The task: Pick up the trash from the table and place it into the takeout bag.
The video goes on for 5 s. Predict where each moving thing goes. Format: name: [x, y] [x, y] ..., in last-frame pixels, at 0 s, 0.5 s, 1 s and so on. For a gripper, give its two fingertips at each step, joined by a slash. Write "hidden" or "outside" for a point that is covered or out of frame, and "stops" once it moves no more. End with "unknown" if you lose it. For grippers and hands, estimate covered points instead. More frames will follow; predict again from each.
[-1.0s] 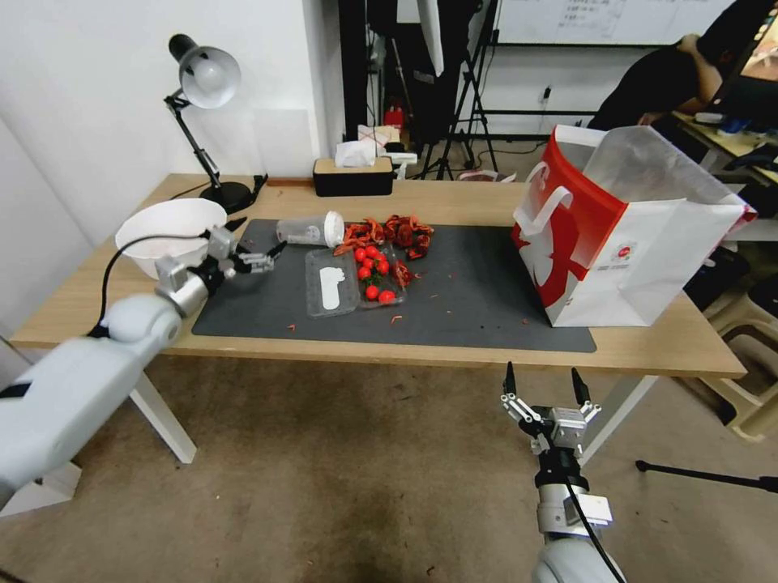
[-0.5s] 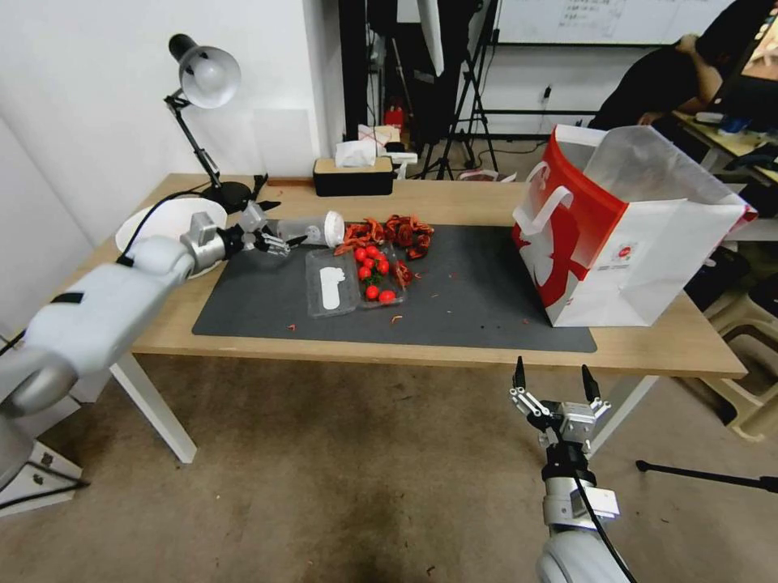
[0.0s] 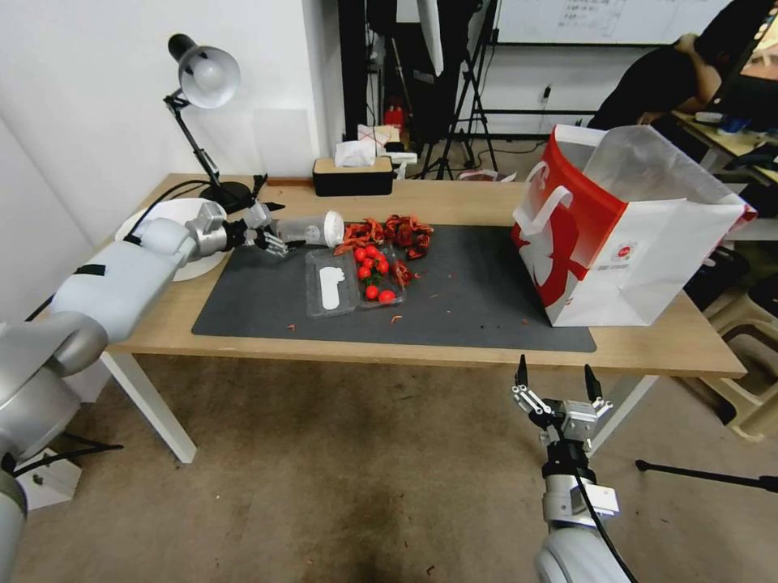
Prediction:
clear plastic cup with white lid: [311, 230] [311, 230] [311, 225] [310, 214] [309, 202] [367, 177] [513, 130] [625, 101] [612, 123] [618, 112] [620, 138]
robot's left gripper: [285, 207]/[307, 241] [290, 206]/[309, 239] [302, 212]/[319, 245] [305, 221]/[315, 241] [305, 224]/[308, 229] [311, 190]/[311, 191] [512, 85]/[513, 86] [628, 97]/[628, 98] [600, 132]/[605, 143] [608, 106]/[608, 107] [618, 98]/[626, 117]

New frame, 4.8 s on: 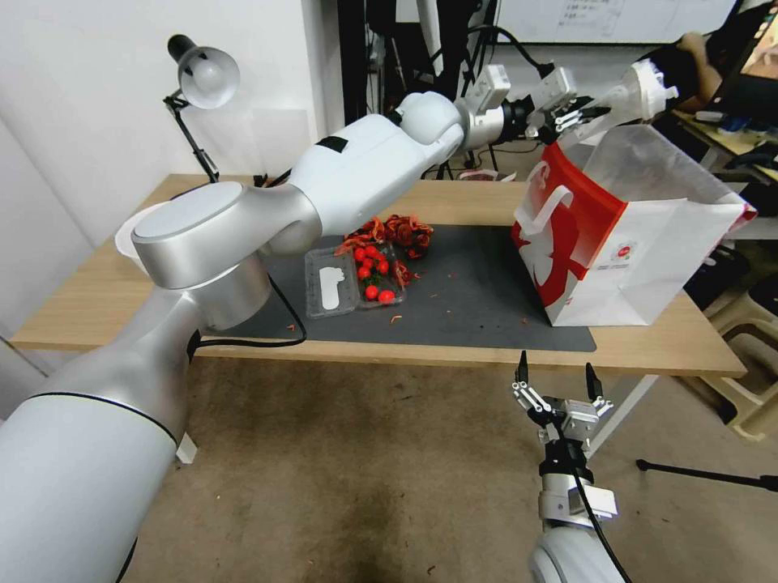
clear plastic cup with white lid: [620, 103] [620, 190] [620, 207] hidden hidden hidden hidden hidden hidden hidden hidden
robot's left gripper: [612, 101]/[615, 109] [610, 82]/[628, 119] [510, 77]/[542, 120] [405, 105]/[441, 136] [319, 148]/[358, 170] [254, 200]/[298, 216] [231, 251]/[281, 264] [208, 302]/[263, 310] [210, 343]/[266, 349] [205, 349]/[261, 354] [205, 348]/[261, 352]
robot's right gripper: [585, 365]/[523, 353] [584, 364]/[522, 353] [586, 364]/[523, 353] [583, 366]/[520, 357] [579, 367]/[516, 358] [573, 366]/[510, 359] [573, 367]/[510, 360] [573, 366]/[509, 360] [575, 375]/[509, 368] [570, 376]/[505, 371] [568, 375]/[504, 370]

